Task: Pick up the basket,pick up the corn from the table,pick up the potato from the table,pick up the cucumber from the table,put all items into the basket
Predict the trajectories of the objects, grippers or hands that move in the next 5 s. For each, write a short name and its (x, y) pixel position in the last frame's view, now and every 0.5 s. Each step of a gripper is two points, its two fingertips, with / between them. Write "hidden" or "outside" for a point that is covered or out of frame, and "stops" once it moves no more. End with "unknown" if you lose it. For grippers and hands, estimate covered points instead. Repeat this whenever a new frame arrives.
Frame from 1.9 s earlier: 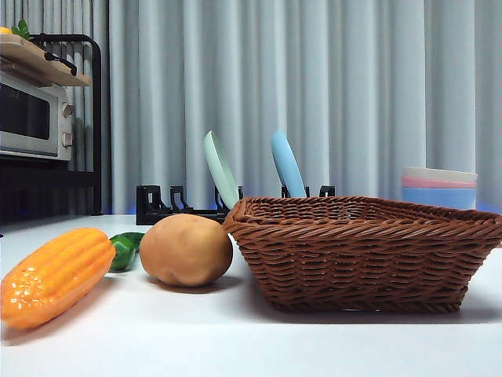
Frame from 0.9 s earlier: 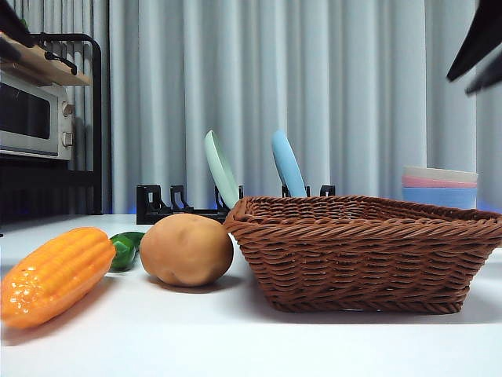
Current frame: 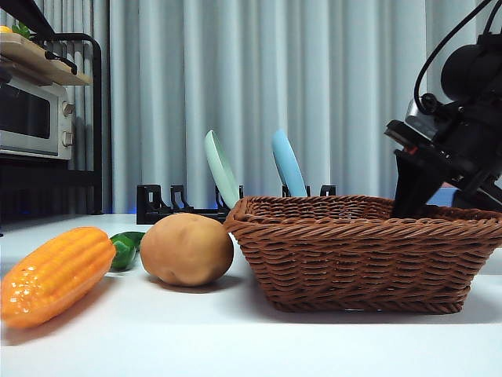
brown wicker basket: (365, 254) (377, 223) (380, 141) (380, 110) (379, 104) (371, 110) (343, 128) (318, 119) (322, 118) (334, 112) (341, 111)
orange corn cob: (56, 277) (56, 277) (56, 277) (56, 277) (52, 278) (42, 280) (51, 280) stops
green cucumber: (129, 250) (129, 250) (129, 250) (129, 250) (128, 234) (127, 186) hidden (260, 57) hidden hidden hidden
left gripper: (9, 80)/(55, 38) (66, 72)/(64, 59) (68, 170)/(116, 149) (99, 215)/(140, 207) (112, 231)/(144, 229) (115, 182)/(141, 184) outside (237, 55)/(278, 42) (227, 59)/(300, 19) outside outside
right gripper: (391, 234)/(420, 237) (403, 195)/(420, 200) (406, 114)/(422, 122) (407, 83)/(423, 91) (408, 78)/(424, 86) (399, 85)/(414, 92) (374, 98)/(389, 105) (358, 84)/(373, 91) (362, 86)/(377, 93) (371, 88)/(386, 94) (374, 89)/(389, 95)

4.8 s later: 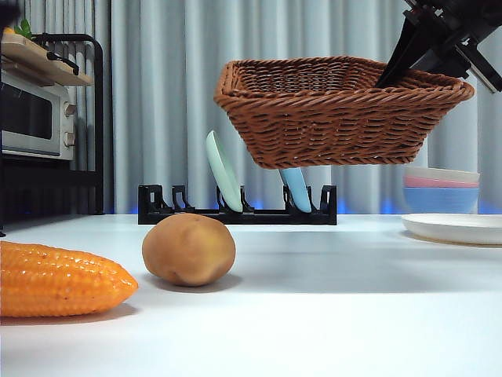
brown wicker basket: (340, 112) (341, 111) (341, 109) (344, 109) (346, 111) (333, 112) (318, 112) (324, 133) (343, 143) (364, 109) (365, 109)
orange corn cob: (51, 280) (51, 280) (51, 280) (49, 277) (61, 135) hidden (236, 51) (257, 109) (271, 144) hidden (316, 92)
left gripper: outside (34, 238)/(63, 215) (33, 294)/(60, 269) (26, 308)/(50, 279) (76, 137)/(69, 116) outside (216, 40)/(273, 34) (225, 78)/(291, 64) outside (97, 107)/(166, 84) (135, 205)/(225, 174)
right gripper: (375, 89)/(390, 94) (372, 89)/(388, 95) (371, 87)/(387, 94) (374, 89)/(390, 95) (374, 90)/(390, 97) (364, 85)/(380, 93) (353, 83)/(369, 91) (361, 105)/(376, 111) (383, 118)/(397, 124) (407, 88)/(420, 93) (407, 87)/(420, 93)

